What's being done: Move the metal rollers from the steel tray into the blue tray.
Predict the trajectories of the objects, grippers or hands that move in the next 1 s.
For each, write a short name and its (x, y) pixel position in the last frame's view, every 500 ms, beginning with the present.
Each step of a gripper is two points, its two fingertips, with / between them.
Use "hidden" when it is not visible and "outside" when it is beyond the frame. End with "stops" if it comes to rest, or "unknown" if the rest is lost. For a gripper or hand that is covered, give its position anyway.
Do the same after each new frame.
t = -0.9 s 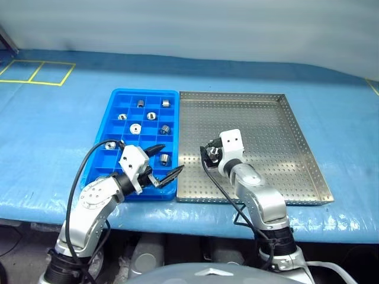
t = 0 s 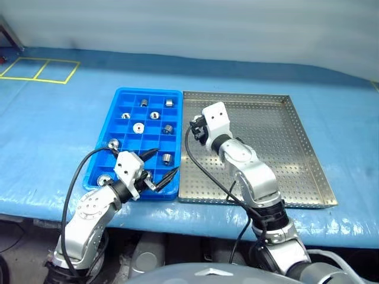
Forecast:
metal roller: (199, 121) (183, 126) (174, 135)
left gripper: (159, 149)/(179, 167) (152, 152)/(174, 169) (149, 153)/(172, 170)
right gripper: (194, 122)/(205, 120) (178, 126)/(189, 125) (169, 135)/(180, 135)

